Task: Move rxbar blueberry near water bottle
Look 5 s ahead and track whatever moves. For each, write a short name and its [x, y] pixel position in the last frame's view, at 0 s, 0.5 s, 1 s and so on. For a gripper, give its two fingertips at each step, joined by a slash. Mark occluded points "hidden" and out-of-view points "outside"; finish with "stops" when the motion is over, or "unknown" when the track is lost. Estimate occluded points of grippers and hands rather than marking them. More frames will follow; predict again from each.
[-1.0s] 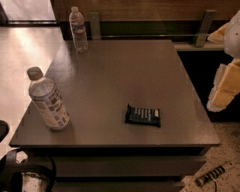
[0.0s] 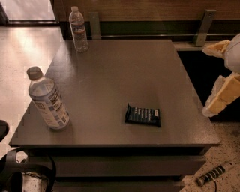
dark blue rxbar snack bar: [143, 116] [143, 116] [143, 116] [143, 116] [143, 116] [143, 116] [143, 116] [143, 117] [144, 120] [143, 122] [149, 112]
robot gripper: [203, 50]/[204, 113] [190, 60]/[190, 119] [176, 69]/[175, 124] [162, 77]/[157, 132] [151, 84]/[143, 136] [145, 89]/[137, 139] [139, 94]/[130, 142] [133, 102]/[128, 139] [129, 108]/[126, 132] [129, 111]/[125, 130] [135, 100]/[131, 116]

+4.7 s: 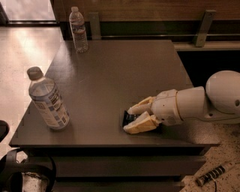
dark blue rxbar snack bar: [142, 122] [152, 106] [162, 90] [163, 63] [156, 43] [152, 37] [143, 22] [129, 27] [115, 32] [104, 37] [102, 40]
robot gripper: [129, 111]/[125, 129] [138, 94]/[134, 109] [147, 76]/[144, 89] [151, 48]/[148, 58] [149, 24]/[148, 27] [144, 19]/[144, 22] [135, 3]/[134, 6] [120, 11]/[119, 13] [105, 18]/[105, 20] [95, 24]/[94, 26] [93, 28]/[92, 31]

